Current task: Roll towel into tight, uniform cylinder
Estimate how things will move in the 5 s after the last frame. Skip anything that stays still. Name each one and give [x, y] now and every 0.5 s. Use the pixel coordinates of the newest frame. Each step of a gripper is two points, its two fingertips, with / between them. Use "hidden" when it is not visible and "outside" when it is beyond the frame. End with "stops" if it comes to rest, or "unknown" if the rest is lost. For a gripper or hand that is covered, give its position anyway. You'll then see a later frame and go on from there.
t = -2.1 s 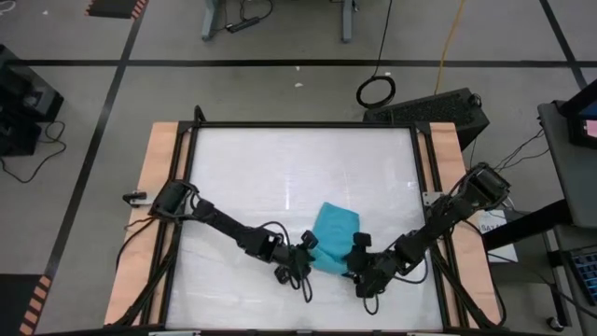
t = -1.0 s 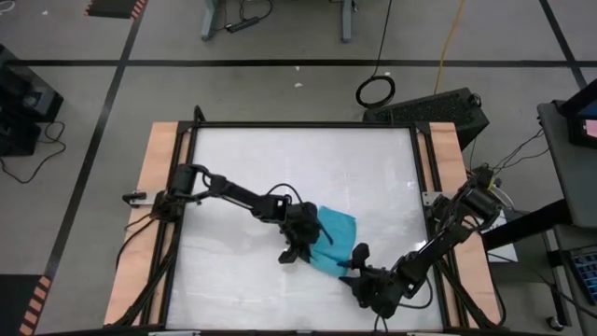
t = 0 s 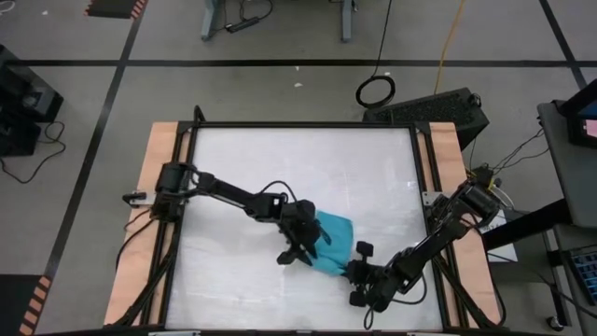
teal towel: [330, 243] [334, 243] [337, 242] [337, 242] [336, 244] [334, 248] [330, 252] [327, 256] [327, 258] stops
robot's left gripper: [316, 260]/[311, 266] [313, 267]/[307, 274] [323, 259]/[315, 269] [323, 249]/[314, 259] [317, 253]/[315, 255] [313, 264]/[312, 265] [315, 265]/[315, 266] [311, 269]/[310, 270] stops
robot's right gripper: [340, 272]/[340, 271] [345, 266]/[345, 265] [344, 266]/[345, 265] [344, 268]/[344, 267] [344, 272]/[345, 264] [351, 279]/[351, 264] [343, 291]/[341, 273] [336, 282]/[335, 268] [340, 277]/[341, 263] [342, 279]/[343, 276] [341, 281]/[342, 280]

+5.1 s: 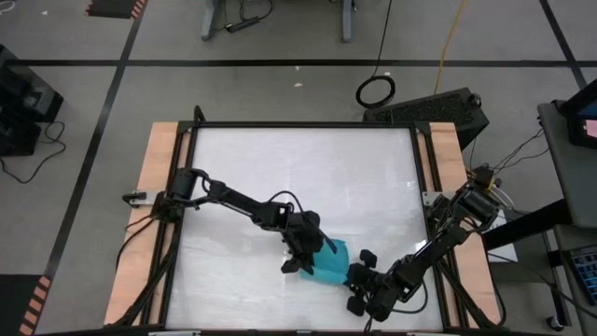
teal towel: [326, 261] [326, 261] [326, 261] [329, 259] [331, 260] [329, 263] [328, 266] [326, 267] [323, 268] [320, 272] [316, 272]
robot's left gripper: [314, 271]/[313, 274] [318, 261]/[312, 270] [315, 265]/[307, 275] [314, 266]/[306, 273] [313, 263]/[310, 266] [307, 274]/[307, 274] [309, 274]/[308, 275] [309, 272]/[309, 273] [309, 270]/[309, 271] [310, 274]/[305, 279] [306, 274]/[298, 284]
robot's right gripper: [341, 281]/[341, 280] [342, 280]/[342, 279] [341, 282]/[341, 281] [341, 283]/[341, 282] [341, 284]/[341, 282] [350, 292]/[350, 278] [342, 294]/[340, 279] [339, 287]/[339, 269] [338, 281]/[339, 277] [338, 289]/[338, 288] [331, 285]/[331, 284]

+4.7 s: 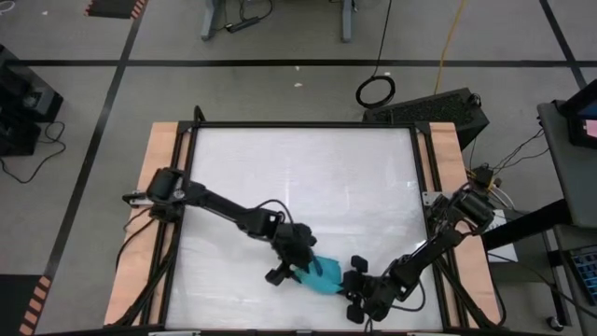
teal towel: [318, 274] [314, 271] [314, 269] [313, 267] [312, 266] [308, 265] [305, 263] [306, 260] [309, 257] [310, 256] [307, 241]
robot's left gripper: [309, 276]/[302, 284] [306, 276]/[297, 285] [301, 268]/[293, 277] [301, 264]/[297, 268] [301, 264]/[300, 266] [301, 264]/[300, 265] [299, 263]/[298, 265] [303, 248]/[296, 257] [299, 252]/[290, 263] [300, 243]/[293, 254] [293, 234]/[286, 246]
robot's right gripper: [336, 290]/[336, 289] [326, 286]/[326, 285] [318, 286]/[318, 285] [318, 288]/[319, 281] [324, 294]/[322, 274] [316, 285]/[314, 272] [316, 275]/[315, 264] [317, 273]/[318, 262] [315, 264]/[317, 253] [314, 265]/[316, 254] [315, 254]/[317, 245]

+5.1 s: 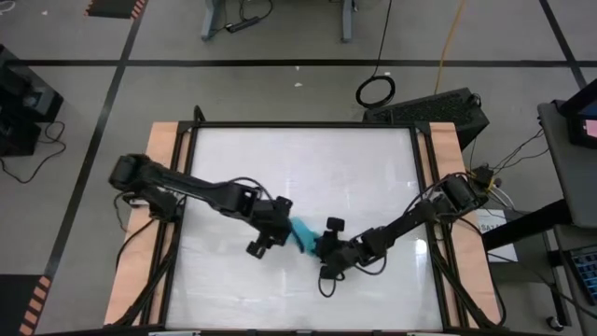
teal towel: [306, 237] [300, 223] [301, 210] [303, 205] stops
robot's left gripper: [289, 232]/[282, 244] [268, 221]/[262, 236] [247, 219]/[242, 234] [239, 210]/[237, 226] [236, 195]/[238, 209] [238, 186]/[241, 199] [237, 178]/[241, 190] stops
robot's right gripper: [315, 250]/[317, 241] [312, 231]/[312, 223] [316, 214]/[315, 206] [318, 212]/[315, 198] [365, 206]/[363, 190] [374, 211]/[371, 196] [371, 217]/[368, 203] stops

